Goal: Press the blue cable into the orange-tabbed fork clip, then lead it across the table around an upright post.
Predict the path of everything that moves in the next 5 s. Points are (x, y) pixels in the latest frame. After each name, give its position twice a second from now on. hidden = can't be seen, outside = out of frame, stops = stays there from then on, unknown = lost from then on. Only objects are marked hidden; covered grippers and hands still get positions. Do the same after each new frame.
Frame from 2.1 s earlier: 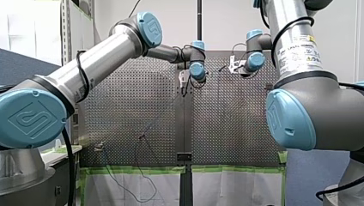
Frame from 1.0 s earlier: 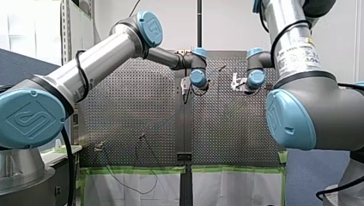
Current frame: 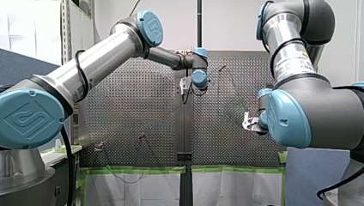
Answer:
blue cable: (169, 122) (174, 121) (177, 120) (180, 121) (181, 122) (181, 123) stops
robot's left gripper: (203, 86) (204, 85) (204, 85) (204, 85) (204, 85) (204, 87) (201, 81) (205, 88) (199, 80) (198, 68) (193, 57)
robot's right gripper: (261, 130) (269, 141) (276, 147) (278, 156) (278, 163) (277, 163) (276, 164) (275, 164) stops

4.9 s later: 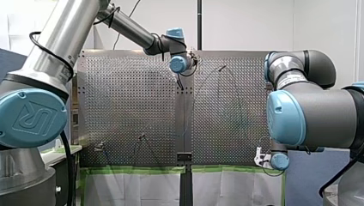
robot's left gripper: (194, 59) (187, 48) (183, 49) (178, 58) (171, 75) (165, 90) (159, 103) (155, 113) (155, 126) stops

